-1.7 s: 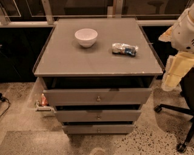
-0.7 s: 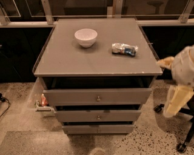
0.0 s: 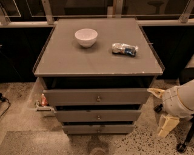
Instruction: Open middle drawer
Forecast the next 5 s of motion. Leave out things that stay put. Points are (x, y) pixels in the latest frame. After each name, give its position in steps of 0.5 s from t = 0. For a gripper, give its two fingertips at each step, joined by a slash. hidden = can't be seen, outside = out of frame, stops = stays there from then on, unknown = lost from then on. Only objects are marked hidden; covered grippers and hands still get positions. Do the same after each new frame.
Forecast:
robot gripper: (147, 90)/(160, 136) (144, 93)/(156, 136) (142, 97)/(152, 136) (139, 100)/(147, 137) (134, 105)/(143, 141) (130, 110)/(138, 144) (125, 110)/(133, 143) (122, 109)/(129, 140) (120, 108)/(125, 137) (119, 106)/(122, 132) (121, 105)/(121, 129)

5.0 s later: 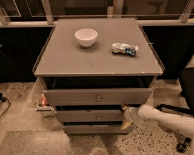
gray wooden drawer with metal knob: (98, 107) (98, 107) (98, 107) (98, 108) (98, 108) (98, 109) (98, 109) (98, 109) (98, 111) stops
robot gripper: (121, 105)/(121, 129) (121, 105)/(121, 127) (120, 107)/(120, 123) (119, 109)/(119, 120) (119, 110)/(119, 121) (119, 110)/(119, 121) (119, 109)/(121, 125) (121, 109)/(122, 129) (122, 113)/(122, 124) (122, 114)/(122, 124) (122, 114)/(122, 124)

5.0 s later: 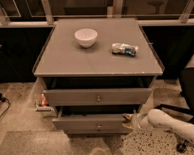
gray wooden drawer with metal knob: (98, 113) (98, 113) (98, 113) (98, 113) (98, 115) (98, 116) (98, 116) (98, 116) (98, 116) (98, 117) (98, 122)
robot gripper: (122, 114)/(122, 124) (123, 116)/(123, 129) (123, 115)/(124, 130) (123, 114)/(123, 129) (123, 118)/(123, 129) (124, 119)/(124, 130) (124, 119)/(124, 130) (124, 119)/(124, 130) (125, 117)/(126, 135) (126, 118)/(128, 141) (128, 127)/(128, 142)

